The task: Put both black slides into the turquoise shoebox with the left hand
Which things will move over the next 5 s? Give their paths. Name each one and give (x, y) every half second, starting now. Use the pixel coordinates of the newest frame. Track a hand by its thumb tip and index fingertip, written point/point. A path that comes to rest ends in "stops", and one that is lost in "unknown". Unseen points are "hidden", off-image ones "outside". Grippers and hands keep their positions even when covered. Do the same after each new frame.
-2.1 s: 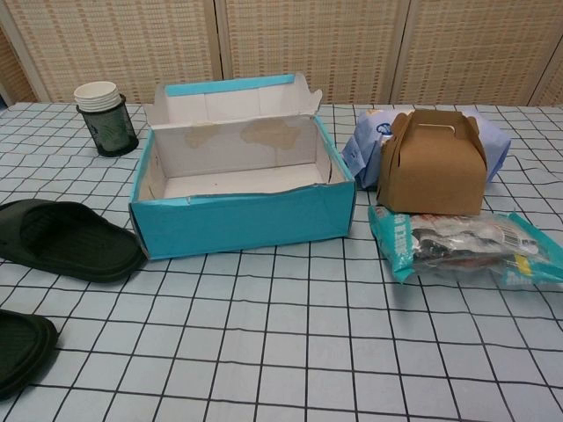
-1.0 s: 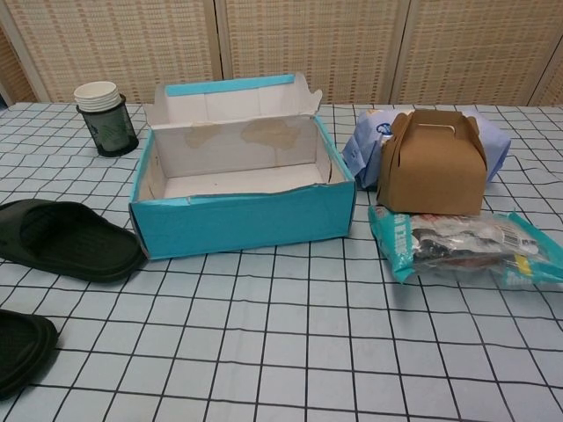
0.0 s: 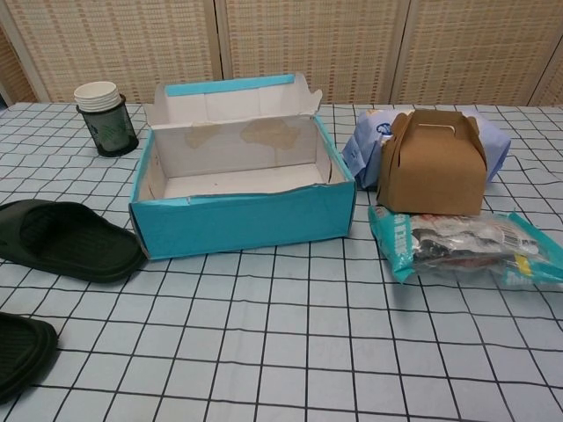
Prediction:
black slide: (19, 355) (25, 350) (29, 271) (114, 155) (237, 67) (286, 92) (259, 129) (211, 145) (183, 167) (211, 178) (234, 180)
black slide: (60, 239) (60, 239) (60, 239) (60, 239) (60, 239) (60, 239) (59, 239) (48, 237) (35, 237) stops
turquoise shoebox: (241, 176) (241, 176) (241, 176) (241, 176) (241, 176) (241, 175) (236, 171) (216, 168) (184, 165) (208, 171) (241, 177)
black mesh holder with paper cups: (106, 120) (106, 120) (106, 120) (106, 120) (106, 120) (106, 120) (106, 120) (106, 120) (87, 120) stops
left robot hand: outside outside outside outside (193, 101)/(225, 37) (259, 115)/(278, 71) (240, 142)/(257, 106) (197, 158)/(216, 119) (176, 176)/(194, 145) (195, 178)/(221, 148) (223, 173)/(261, 111)

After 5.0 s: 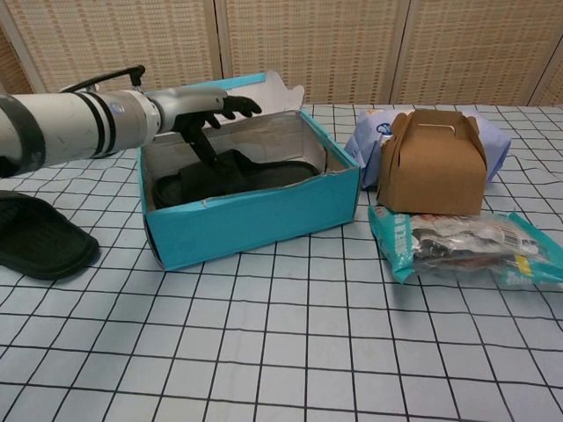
black slide: (33, 236) (33, 236) (33, 236) (33, 235) (33, 234) (35, 235) (37, 217) (24, 140) (29, 73) (110, 92) (246, 98)
left robot hand: (223, 173)/(261, 111) (147, 149)/(178, 96) (9, 187)/(46, 156) (0, 208)/(32, 177) (0, 218)/(36, 191) (3, 221)/(45, 198) (13, 220)/(43, 205) outside outside (148, 56)/(148, 33) (280, 64)/(281, 47)

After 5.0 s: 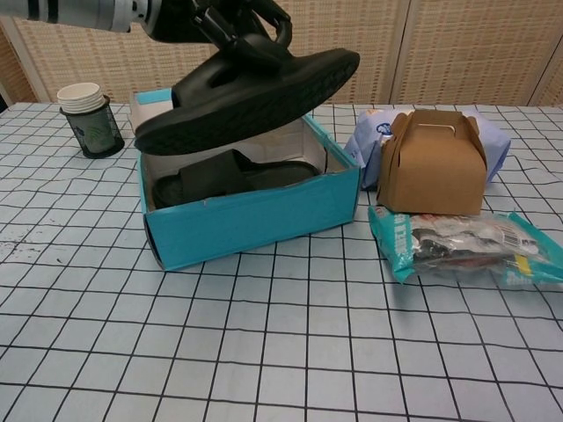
black slide: (234, 180) (234, 180) (236, 180) (232, 183) (209, 186) (194, 189) (199, 182) (201, 183) (207, 180) (201, 181) (201, 181)
black slide: (246, 98) (251, 125) (251, 158) (236, 182) (224, 198) (212, 200) (211, 191) (206, 176) (213, 168) (209, 176) (209, 178)
turquoise shoebox: (241, 177) (241, 177) (244, 177) (238, 179) (213, 183) (198, 184) (200, 176) (200, 177) (208, 172) (203, 174) (202, 175)
black mesh holder with paper cups: (91, 120) (91, 120) (91, 120) (91, 120) (84, 120) (73, 121) stops
left robot hand: (280, 64)/(281, 47) (283, 91)/(281, 79) (278, 134)/(280, 120) (259, 164)/(261, 151) (251, 197)/(251, 181) (242, 209)/(241, 195) (239, 187)/(256, 171) (232, 155)/(260, 118) (241, 147)/(263, 99) (219, 140)/(244, 92) (202, 109)/(229, 56)

